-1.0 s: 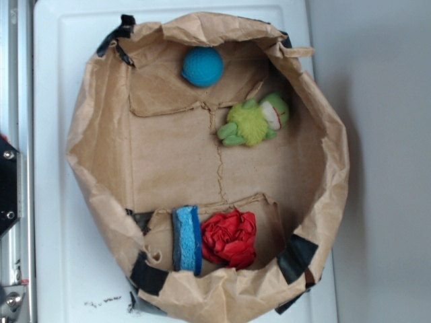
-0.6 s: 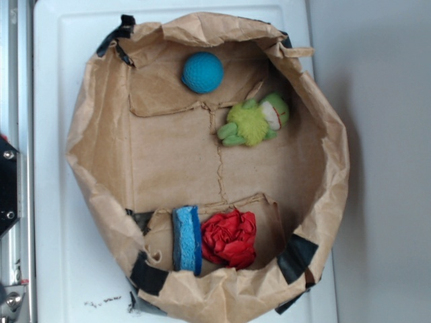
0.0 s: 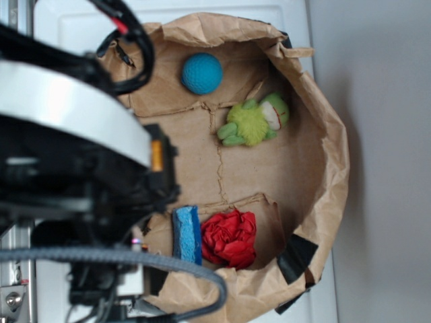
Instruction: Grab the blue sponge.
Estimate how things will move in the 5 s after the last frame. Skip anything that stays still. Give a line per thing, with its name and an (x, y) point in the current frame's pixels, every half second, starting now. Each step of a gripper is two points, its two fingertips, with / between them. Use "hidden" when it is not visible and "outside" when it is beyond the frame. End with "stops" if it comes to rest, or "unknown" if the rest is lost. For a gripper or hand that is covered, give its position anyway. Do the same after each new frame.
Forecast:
blue sponge: (187, 241) (187, 241) (187, 241) (187, 241) (186, 244) (184, 248) (184, 249) (191, 251) (199, 256) (198, 250) (197, 249)
red crumpled paper: (229, 239) (229, 239) (229, 239) (229, 239) (228, 240) (227, 239) (228, 238) (232, 240) (241, 245) stops
black robot gripper: (111, 131)/(111, 192) (130, 134)/(130, 193) (210, 128)/(210, 179) (239, 127)/(226, 170) (232, 149)/(208, 185) (215, 167)/(187, 201) (201, 177)/(171, 207) (197, 183)/(168, 212) (207, 188)/(178, 217) (230, 165)/(213, 200) (201, 158)/(222, 190)

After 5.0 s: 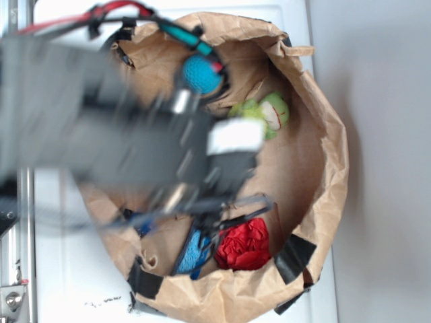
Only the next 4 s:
blue sponge: (197, 249) (197, 249) hidden hidden hidden (197, 249) hidden hidden (191, 179)
red crumpled paper: (242, 244) (242, 244) (242, 244) (243, 245) (245, 248) (246, 247) (253, 242) stops
black robot gripper: (201, 158)/(222, 190) (180, 186)/(211, 208) (197, 214)/(232, 229) (181, 222)/(217, 234) (179, 240)/(215, 250) (185, 247)/(216, 256) (199, 248)/(221, 257) (193, 192)/(215, 206) (190, 159)/(211, 175)

